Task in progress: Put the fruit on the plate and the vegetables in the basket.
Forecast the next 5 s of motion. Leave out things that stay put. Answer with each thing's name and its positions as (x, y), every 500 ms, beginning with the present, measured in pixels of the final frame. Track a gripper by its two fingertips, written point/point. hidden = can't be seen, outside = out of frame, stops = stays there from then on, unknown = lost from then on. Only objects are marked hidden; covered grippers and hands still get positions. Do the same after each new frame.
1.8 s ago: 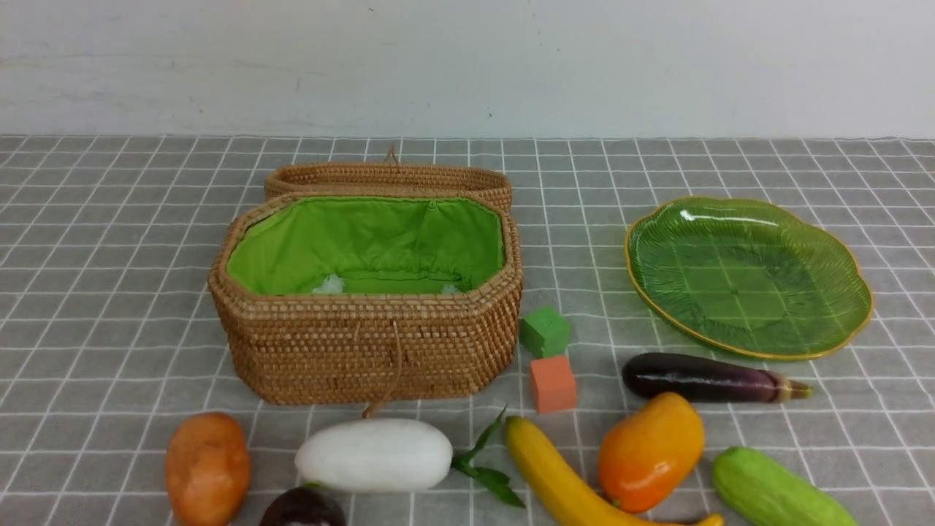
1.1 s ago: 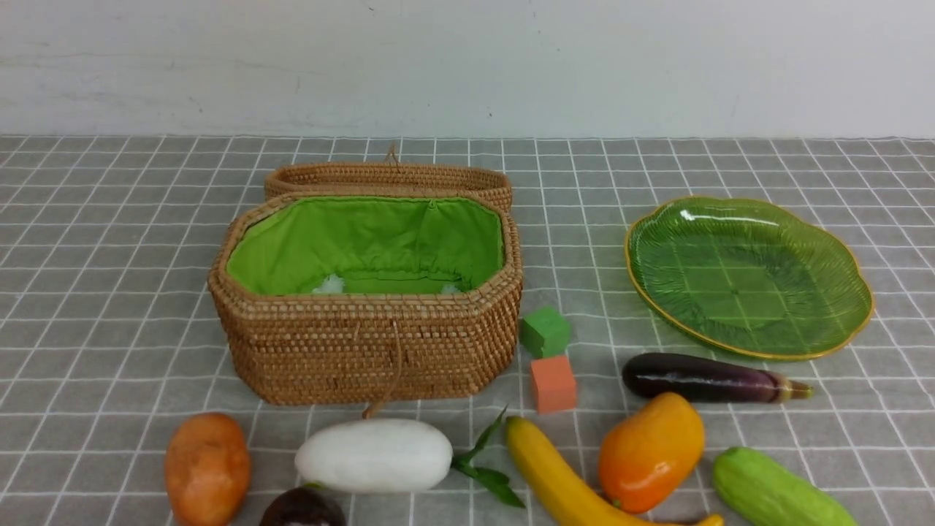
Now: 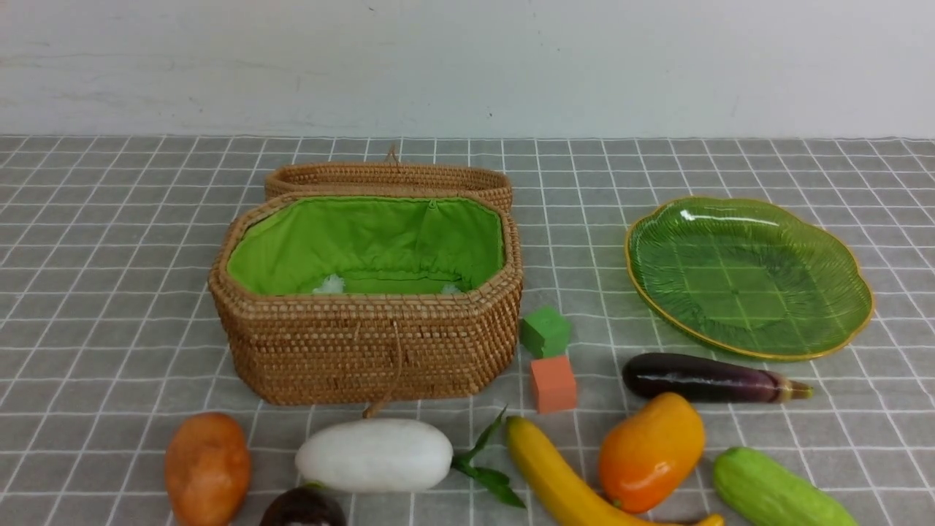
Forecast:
brown potato: (207, 469) (207, 469) (207, 469) (207, 469) (203, 403) (196, 293) (189, 183) (311, 222) (387, 291) (393, 305) (397, 301)
robot's left gripper: outside outside/(23, 355) (160, 485)/(196, 479) (154, 434)/(191, 429) (161, 460)/(237, 441) (175, 498)/(250, 479) (165, 189)/(243, 164) (307, 212)/(373, 195) (237, 199)/(312, 194) (160, 383)/(243, 375) outside/(334, 510)

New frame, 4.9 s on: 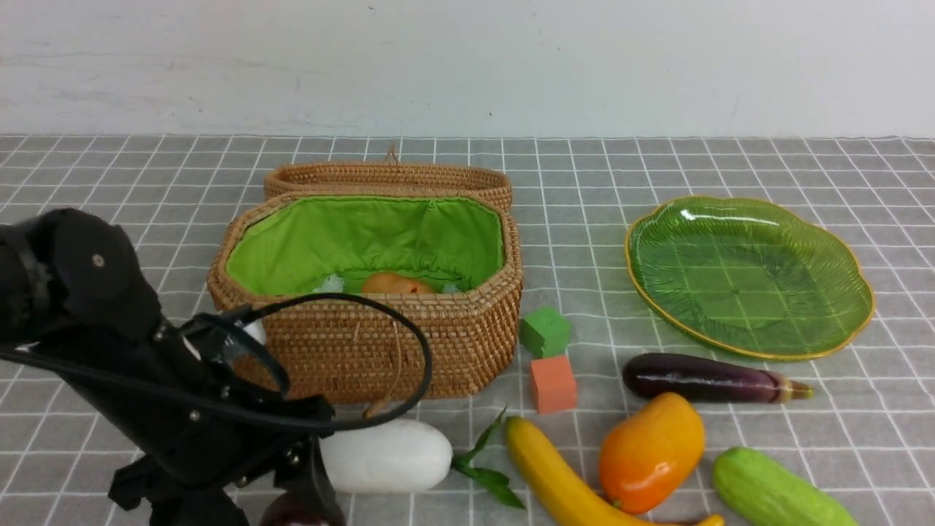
dark purple round fruit: (302, 523) (289, 468) (357, 253) (585, 108) (743, 250) (765, 248) (786, 245) (762, 251) (721, 240) stops
white radish with green leaves: (383, 456) (383, 456) (383, 456) (383, 456) (383, 456) (383, 456) (383, 456) (383, 456) (387, 454) (387, 435) (378, 368)
robot's left gripper: outside/(328, 502) outside/(341, 504) (264, 199)/(342, 172) (645, 93)/(719, 89) (702, 247)/(764, 258) (684, 220)/(753, 237) (442, 104)/(494, 133) (327, 411)/(367, 469) (362, 425)/(375, 490) (361, 443)/(377, 504) (313, 301)/(354, 369)

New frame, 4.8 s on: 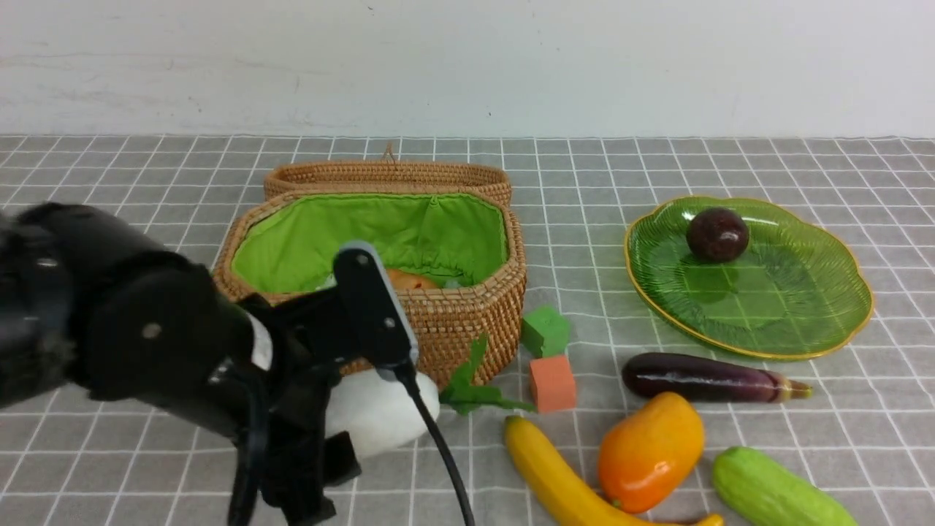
brown potato: (400, 297) (400, 297) (400, 297) (412, 289) (421, 283) stops
white radish with green leaves: (375, 412) (382, 301) (389, 190) (366, 252) (348, 301) stops
robot's left gripper: (326, 401)/(349, 470) (284, 79)/(346, 126) (356, 201)/(407, 228) (324, 184)/(387, 214) (92, 173)/(128, 190) outside outside outside outside outside outside

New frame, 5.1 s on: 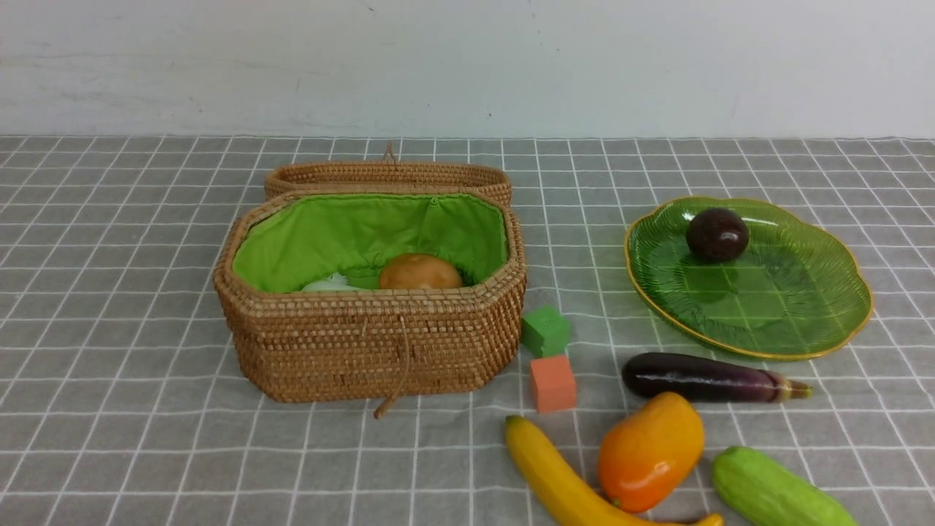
light green cucumber: (786, 500) (786, 500) (786, 500) (786, 500) (786, 487) (788, 421) (791, 356) (716, 301) (527, 261) (366, 256) (359, 264)
robot's right gripper: outside outside outside outside outside (757, 504)/(823, 482) outside (659, 176)/(708, 162) (348, 220)/(389, 186) (344, 254)/(407, 211) (312, 379)/(347, 307)

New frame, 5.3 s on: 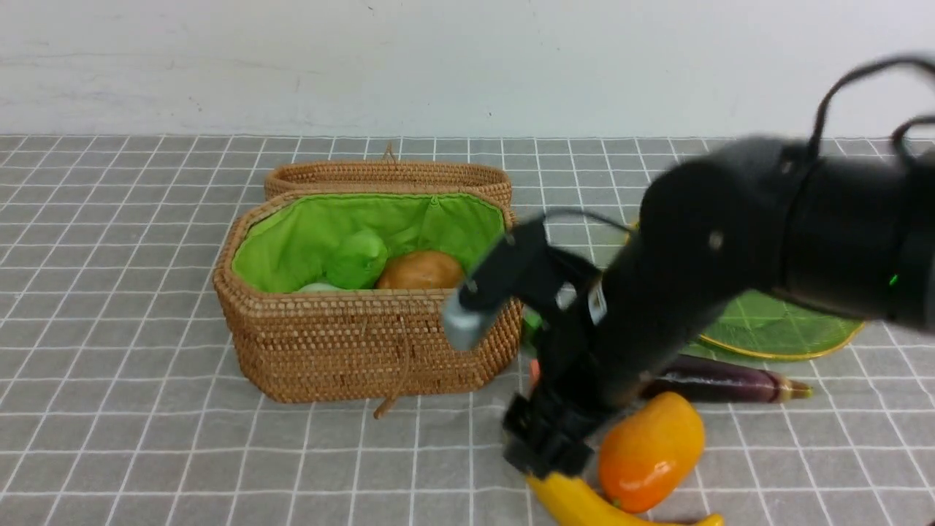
yellow banana: (587, 497) (595, 498) (685, 324) (722, 282) (730, 293) (736, 288) (736, 288) (736, 288) (738, 288) stops
orange mango: (650, 451) (666, 422) (658, 425) (655, 428) (656, 426) (656, 430) (625, 305) (615, 139) (682, 209) (700, 285) (700, 294)
robot's right gripper: (508, 458)/(546, 392) (547, 522)/(565, 489) (581, 301)/(607, 273) (678, 276)/(705, 260) (669, 290)/(726, 256) (625, 455)/(669, 407) (604, 426)/(638, 384) (512, 128)/(555, 92) (674, 246)/(720, 231) (668, 291)/(722, 276) (647, 329)/(678, 289)

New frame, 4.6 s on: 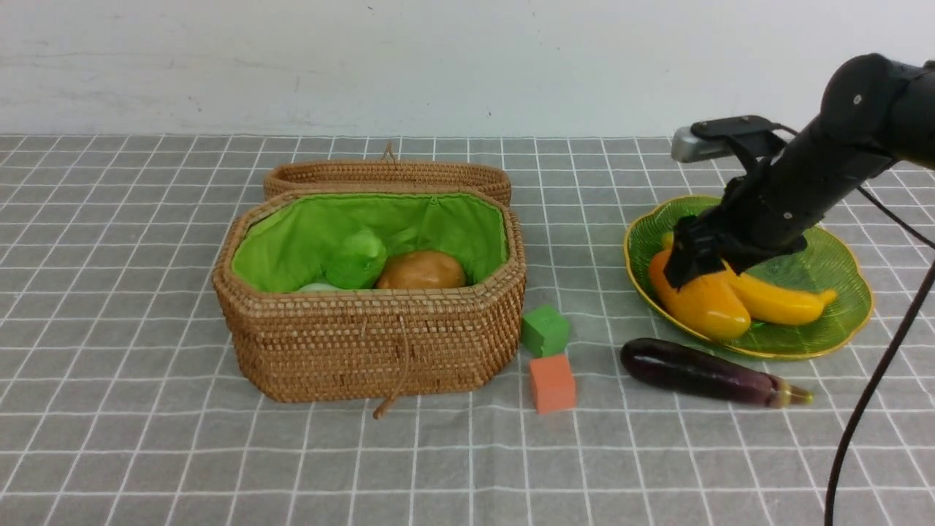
purple eggplant: (710, 374) (710, 374) (713, 376) (719, 402) (657, 270) (438, 219) (394, 263) (394, 276) stops
robot's right gripper: (672, 279)/(728, 264) (646, 386)/(666, 339) (640, 395)/(657, 345) (640, 421)/(651, 388) (566, 272)/(581, 239) (313, 138)/(351, 118) (301, 183)/(357, 150) (575, 117)/(583, 114) (707, 147)/(707, 147) (736, 145)/(737, 145) outside

